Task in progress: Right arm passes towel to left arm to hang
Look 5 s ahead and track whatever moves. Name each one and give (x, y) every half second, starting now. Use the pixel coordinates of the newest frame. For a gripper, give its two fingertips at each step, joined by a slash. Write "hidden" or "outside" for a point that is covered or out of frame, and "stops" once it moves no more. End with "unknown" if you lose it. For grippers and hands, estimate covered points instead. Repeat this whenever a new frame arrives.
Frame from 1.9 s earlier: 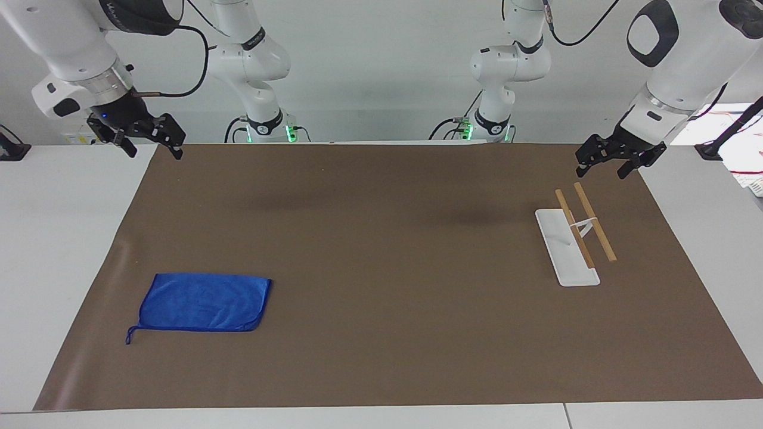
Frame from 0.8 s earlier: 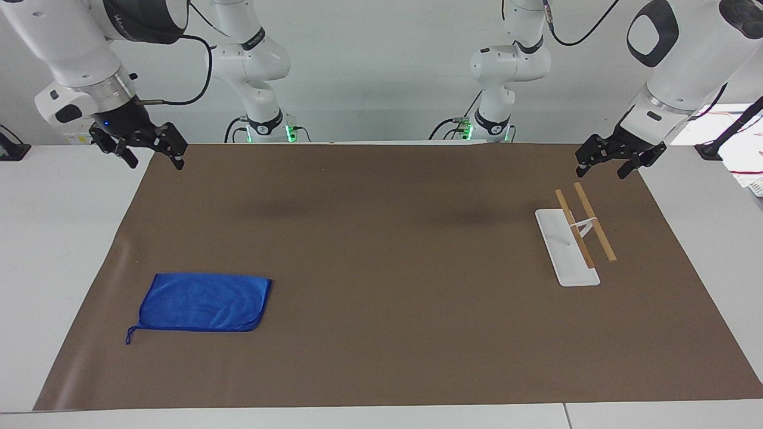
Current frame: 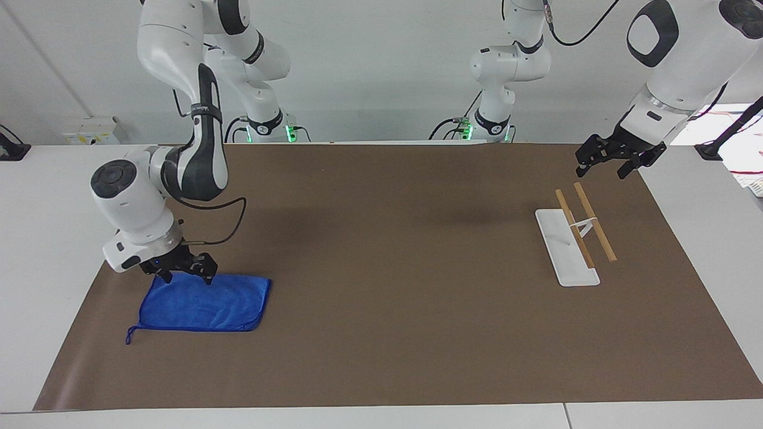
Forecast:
blue towel: (204, 303) (204, 303) (204, 303) (204, 303) (215, 298) (269, 288) (352, 256) (416, 227) (453, 217) stops
robot's left gripper: (582, 174)/(620, 176) (582, 174)/(620, 176) (582, 174)/(620, 176) (582, 174)/(620, 176) (582, 174)/(620, 176) (582, 174)/(620, 176) (582, 174)/(620, 176) (578, 175)/(615, 174) (515, 196)/(540, 184) (485, 227)/(502, 208) (471, 233)/(484, 211)
robot's right gripper: (171, 281)/(208, 282) (189, 294)/(224, 294) (190, 295)/(225, 295) (200, 297)/(214, 296) (210, 289)/(213, 289) (262, 274)/(264, 274) (345, 244)/(347, 245) (409, 214)/(411, 215) (446, 203)/(448, 204) stops

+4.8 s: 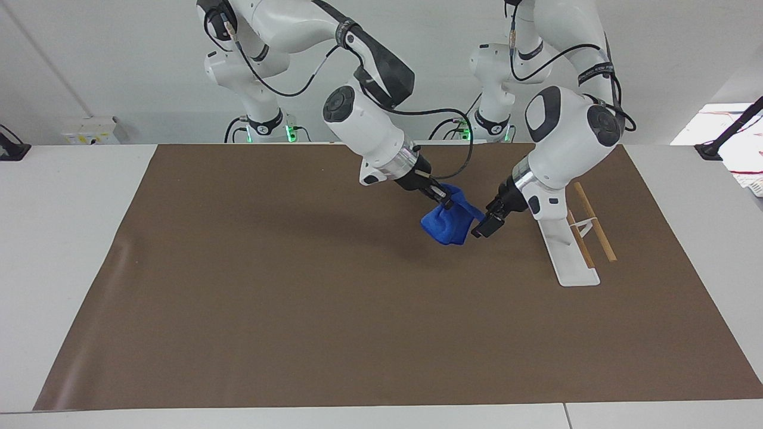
blue towel: (452, 218) (451, 218) (454, 221) (474, 236) (505, 240) (541, 235) (585, 227) (607, 222) (610, 224) (604, 226) (588, 233)
robot's left gripper: (476, 234)/(490, 211) (470, 228)/(475, 218) (479, 217)/(479, 217) (496, 214)/(496, 213) (531, 216)/(531, 216) (570, 216)/(570, 216) (627, 205)/(628, 205) (669, 199)/(669, 199) (669, 206)/(669, 206) (658, 211)/(658, 210) (652, 216)/(656, 200)
robot's right gripper: (446, 205)/(448, 206) (445, 206)/(447, 207) (445, 206)/(447, 207) (377, 230)/(400, 240) (243, 260)/(279, 265) (166, 218)/(206, 224) (150, 188)/(193, 194) (156, 177)/(199, 182) (150, 177)/(192, 182) (146, 177)/(188, 182) (143, 177)/(185, 182)

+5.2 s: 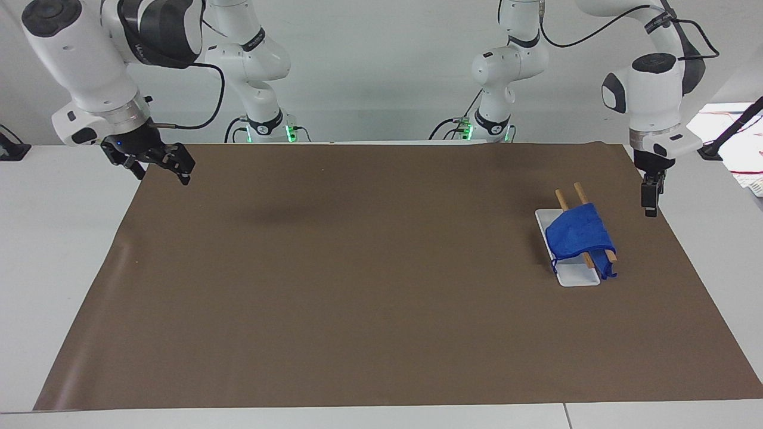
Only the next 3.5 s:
robot's left gripper: (655, 215)/(661, 194) (658, 227)/(676, 206) (637, 219)/(671, 208) (622, 187)/(662, 184) (600, 172)/(641, 174) (591, 169)/(632, 171) (591, 169)/(631, 169) unknown

